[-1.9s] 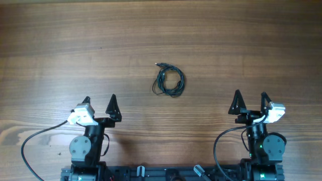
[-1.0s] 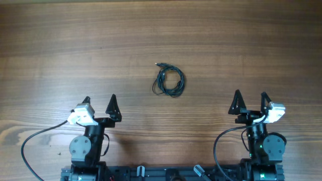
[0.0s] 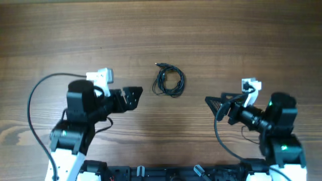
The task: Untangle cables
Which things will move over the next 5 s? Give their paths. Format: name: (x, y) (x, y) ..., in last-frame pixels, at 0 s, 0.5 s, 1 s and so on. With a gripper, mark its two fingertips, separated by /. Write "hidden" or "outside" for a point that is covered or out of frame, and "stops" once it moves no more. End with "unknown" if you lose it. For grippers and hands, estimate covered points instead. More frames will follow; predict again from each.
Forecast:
short thin black cable: (169, 82) (169, 82) (169, 82) (169, 82) (171, 83) (178, 78) (172, 80) (170, 82) (173, 86) (167, 90) (160, 87)
long black USB cable: (171, 80) (171, 80) (171, 80) (171, 80) (173, 81) (180, 76) (175, 76) (172, 78) (174, 83) (167, 88) (157, 85)
medium black USB cable: (170, 79) (170, 79) (170, 79) (170, 79) (172, 80) (180, 75) (174, 75) (171, 77) (173, 82) (166, 87) (155, 84)
robot's left gripper: (121, 91)/(141, 90) (126, 99)/(147, 97) (132, 102)/(153, 103) (132, 100)/(153, 102) (132, 99)/(153, 101) (148, 103)/(148, 103) (145, 94)/(162, 93) (155, 95)/(155, 95) (117, 104)/(130, 98) (147, 91)/(153, 90) (157, 93)/(157, 93)
robot's right gripper: (207, 99)/(222, 95) (198, 98)/(219, 98) (175, 88)/(195, 81) (174, 85)/(192, 79) (179, 77)/(188, 75) (195, 65)/(195, 65) (184, 69)/(185, 69) (185, 71)/(185, 71) (180, 75)/(180, 74) (176, 79)/(176, 79) (171, 82)/(173, 80)

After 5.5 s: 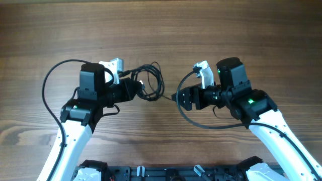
short thin black cable: (153, 84) (144, 75) (138, 76) (139, 74) (148, 70) (156, 65) (162, 65) (156, 80) (159, 90) (159, 96) (169, 82)
long black USB cable: (147, 82) (138, 69) (130, 69) (131, 65) (141, 63) (151, 61) (158, 63) (153, 82) (155, 92) (155, 98) (165, 86)
medium black USB cable: (145, 81) (137, 68) (129, 68) (130, 64) (140, 62) (150, 60) (156, 63) (152, 82) (154, 92) (153, 98) (163, 85)
robot's left gripper: (141, 84)/(141, 84) (133, 74)/(133, 74) (127, 74)/(127, 74) (127, 70)/(127, 70) (125, 79)/(131, 76) (126, 81)/(127, 80) (114, 85)/(130, 76) (128, 72)/(144, 73) (131, 76)/(143, 77) (122, 77)/(135, 75) (143, 86)/(155, 88)
robot's right gripper: (172, 97)/(186, 91) (150, 102)/(167, 91) (144, 71)/(155, 82) (139, 72)/(147, 82) (144, 79)/(144, 80) (146, 77)/(147, 78) (169, 65)/(169, 65) (164, 80)/(164, 79) (161, 89)/(161, 89) (164, 101)/(165, 101) (176, 77)/(176, 77)

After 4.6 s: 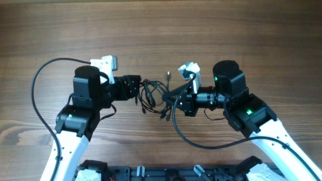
short thin black cable: (158, 95) (171, 78) (175, 73) (173, 75) (172, 76) (170, 78) (133, 85) (132, 78) (140, 81) (195, 83) (251, 84)
long black USB cable: (154, 98) (168, 83) (170, 78) (167, 79) (164, 81) (162, 85) (114, 89) (115, 83) (133, 90) (136, 94) (139, 97)
medium black USB cable: (152, 98) (166, 82) (169, 77) (166, 78) (163, 80) (160, 85) (112, 88) (112, 81) (131, 87) (133, 90) (136, 93)
robot's left gripper: (125, 78)/(140, 77) (144, 87)/(155, 88) (162, 88)/(171, 89) (163, 78)/(173, 80) (174, 83)/(174, 83) (128, 82)/(128, 82) (117, 80)/(117, 80) (108, 70)/(108, 70) (125, 74)/(125, 74) (126, 84)/(126, 84) (70, 93)/(70, 92)
robot's right gripper: (163, 98)/(163, 97) (177, 75)/(178, 75) (176, 76)/(176, 76) (172, 80)/(173, 79) (173, 80)/(174, 79) (191, 85)/(192, 85) (176, 86)/(199, 80) (148, 120)/(151, 98) (137, 99)/(149, 83) (178, 79)/(178, 79) (301, 78)/(301, 78)

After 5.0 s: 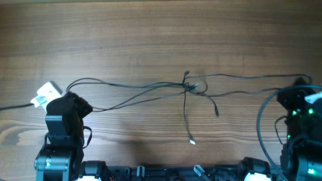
short thin black cable: (251, 84) (265, 113) (199, 87) (193, 104) (195, 114) (195, 116) (196, 113) stops
long black USB cable: (139, 97) (136, 133) (140, 135) stops
medium black USB cable: (136, 93) (112, 126) (118, 125) stops
robot's left gripper: (70, 93)/(70, 92) (26, 123)/(26, 121) (133, 80)/(133, 80) (148, 92)/(148, 92) (119, 95)/(121, 94) (118, 97)/(120, 96) (118, 98)/(120, 97) stops
robot's right gripper: (301, 78)/(301, 78) outside (213, 60)/(213, 60) (183, 70)/(183, 70) (228, 100)/(228, 100) (201, 97)/(221, 98) (197, 88)/(214, 101) (197, 80)/(212, 96) (205, 100)/(227, 108) (185, 102)/(207, 104) (193, 93)/(207, 96)

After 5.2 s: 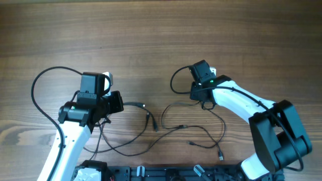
short thin black cable: (196, 113) (252, 93) (302, 82) (307, 93) (301, 105) (302, 104) (302, 103) (309, 88) (314, 77) stops
robot's left gripper: (118, 100)/(120, 100) (118, 100)/(120, 100) (118, 101)/(120, 101) (118, 101)/(120, 100) (119, 101)/(120, 100) (119, 101)/(121, 101) (119, 101)/(121, 101) (119, 102)/(121, 102) (119, 104)/(121, 103) (114, 105)/(128, 102) (104, 98)/(123, 94)
robot's right gripper: (200, 95)/(201, 95) (299, 27)/(300, 28) outside outside (319, 63)/(307, 86) (272, 101)/(277, 123) (286, 93)/(289, 115) outside outside (293, 71)/(294, 96) (193, 101)/(208, 99)

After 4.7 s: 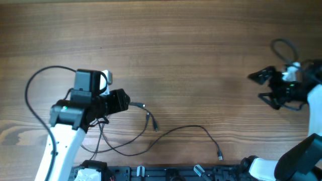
long black USB cable: (142, 136) (142, 136) (142, 136) (142, 136) (149, 123) (161, 101) (173, 78) (190, 74) (193, 91) (194, 106) (195, 107)
medium black USB cable: (119, 126) (119, 126) (119, 126) (119, 126) (122, 122) (127, 116) (132, 111) (145, 102) (150, 99) stops
robot's left gripper: (114, 102)/(129, 98) (101, 108)/(121, 103) (99, 111)/(121, 106) (99, 112)/(121, 106) (99, 113)/(121, 107) (99, 114)/(121, 108) (98, 114)/(121, 109) (100, 115)/(122, 109) (100, 115)/(123, 109) (106, 114)/(128, 110) (106, 113)/(128, 110)
robot's right gripper: (246, 77)/(256, 94) (172, 126)/(186, 113) (158, 152)/(154, 127) (162, 157)/(158, 132) (162, 153)/(158, 132) (152, 122)/(152, 122) (228, 31)/(228, 31) (264, 13)/(265, 13) (225, 78)/(249, 78) (180, 101)/(195, 90) (180, 81)/(191, 72)

